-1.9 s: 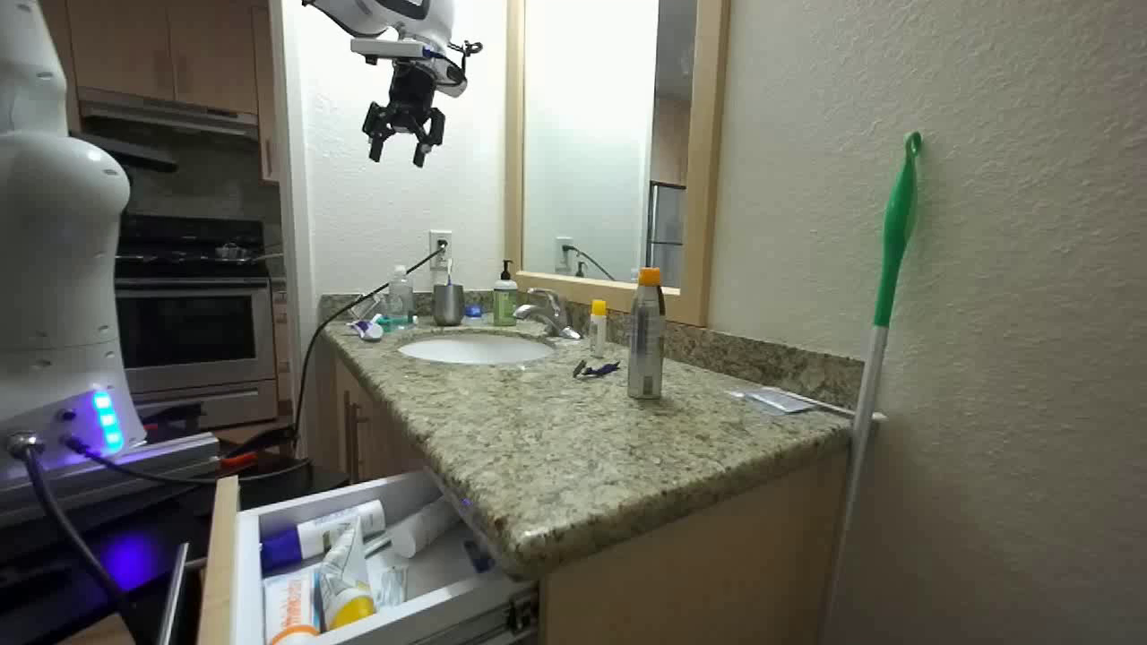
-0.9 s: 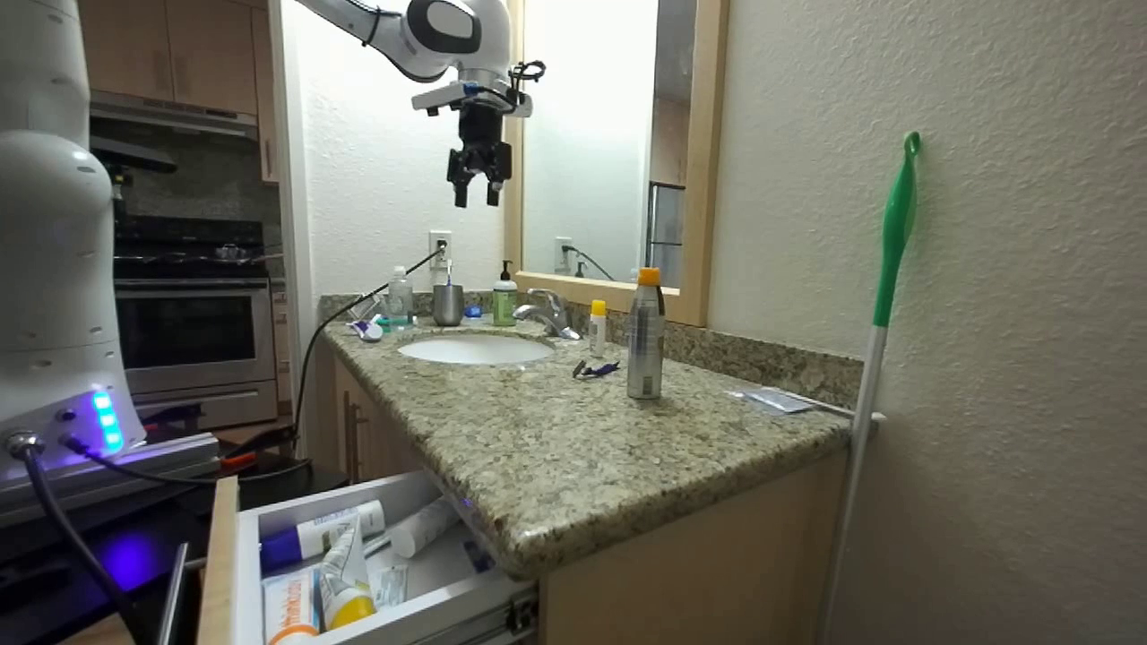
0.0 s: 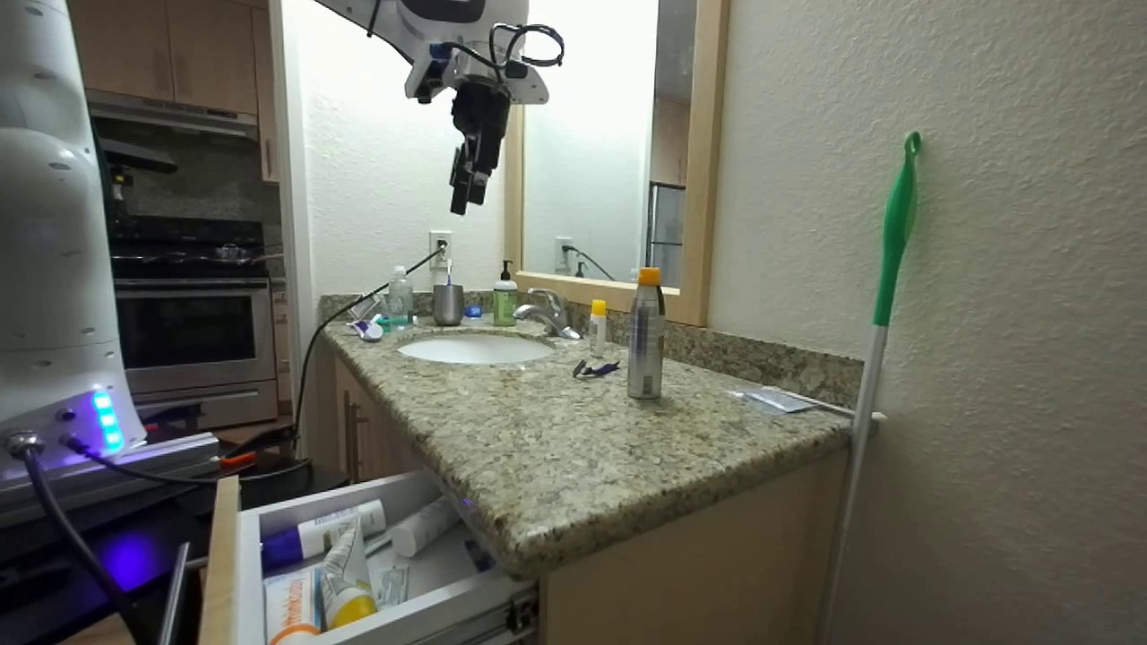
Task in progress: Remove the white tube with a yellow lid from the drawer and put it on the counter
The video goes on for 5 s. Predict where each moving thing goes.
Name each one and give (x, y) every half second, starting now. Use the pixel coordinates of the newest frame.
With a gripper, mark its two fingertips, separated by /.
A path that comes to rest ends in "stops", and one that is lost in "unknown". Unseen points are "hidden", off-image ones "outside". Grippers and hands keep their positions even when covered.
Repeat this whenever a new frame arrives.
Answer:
gripper: (477, 202)/(457, 212) (442, 252)/(448, 252) (439, 256)/(450, 252) (404, 356)/(438, 349) (370, 361)/(415, 354) (238, 515)/(328, 482) (232, 525)/(324, 488) (299, 512)/(372, 476) (311, 525)/(387, 494) (296, 558)/(377, 532) (293, 579)/(373, 550)

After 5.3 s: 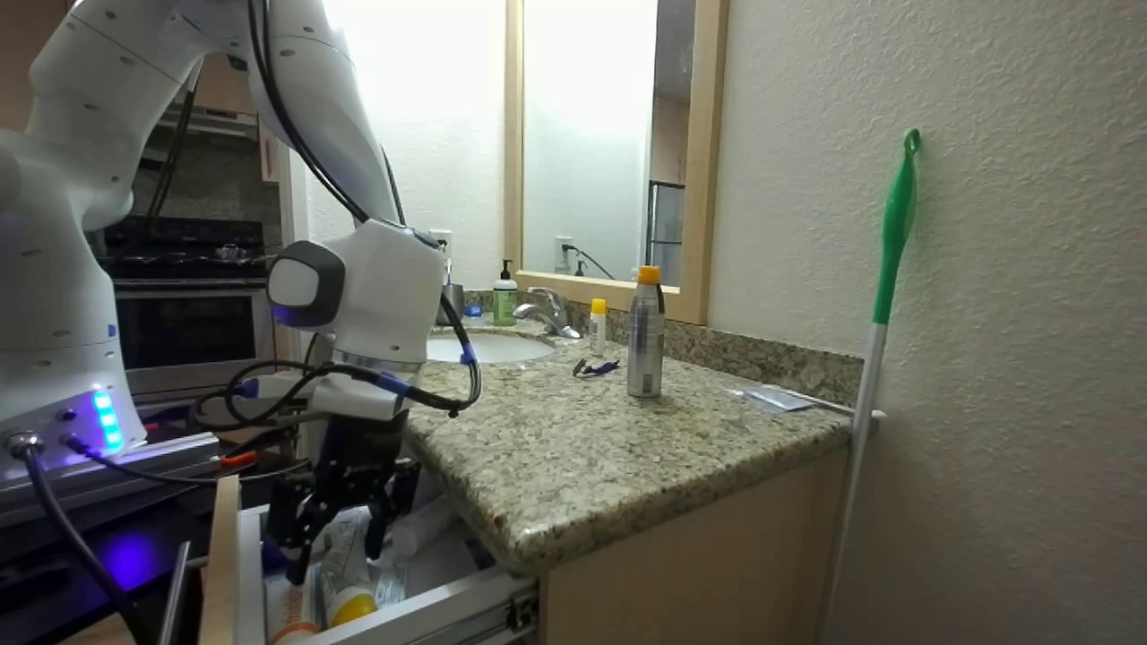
white tube with yellow lid: (346, 579) (361, 575) (351, 568) (289, 455) (240, 331) (294, 234) (381, 230) (437, 223) (481, 240) (533, 266) (542, 285)
white and orange tube: (292, 611) (290, 609) (285, 606) (306, 605) (324, 600) stops
gripper: (297, 584)/(368, 558) (327, 582)/(357, 570) (304, 564)/(314, 560) (173, 461)/(181, 460) (202, 299)/(209, 298) (247, 211)/(252, 211) (363, 199)/(367, 199) (412, 198)/(416, 198) (484, 206)/(487, 205) (521, 231)/(524, 230) (533, 258)/(536, 258)

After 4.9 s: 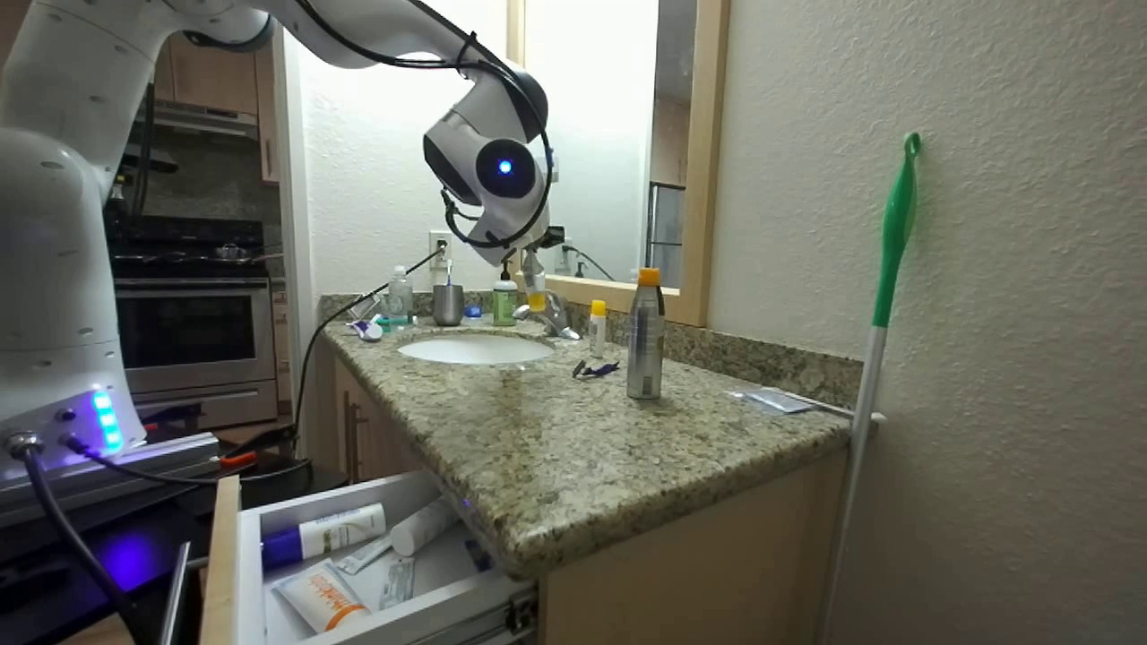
white tube with yellow lid: (534, 281) (562, 295) (557, 312) (559, 317) (561, 323) (563, 328) (570, 326) (577, 325) stops
gripper: (526, 252)/(530, 252) (556, 267)/(559, 267) (557, 287)/(560, 287) (560, 294)/(563, 295) (560, 298)/(563, 299) (562, 299)/(565, 299) (575, 302)/(578, 302) stops

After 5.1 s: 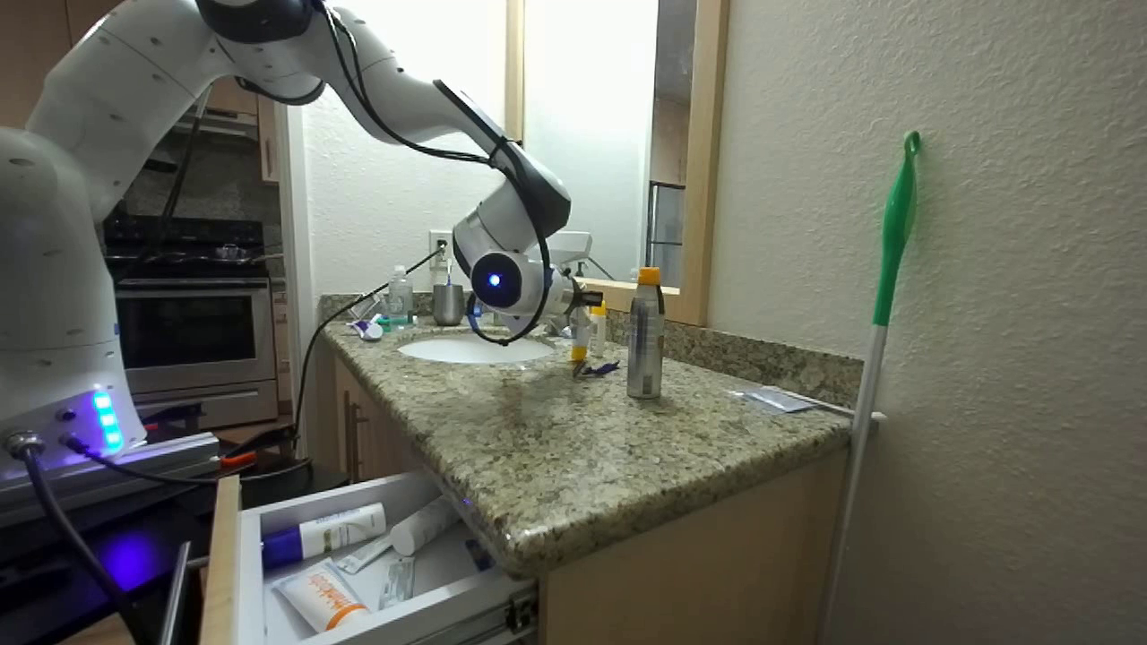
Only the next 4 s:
gripper: (576, 303)/(579, 303) (577, 303)/(582, 303) (565, 302)/(592, 305) (562, 286)/(604, 285) (555, 247)/(605, 234) (530, 192)/(586, 180) (563, 191)/(620, 169) (531, 307)/(581, 289) (499, 326)/(545, 306)

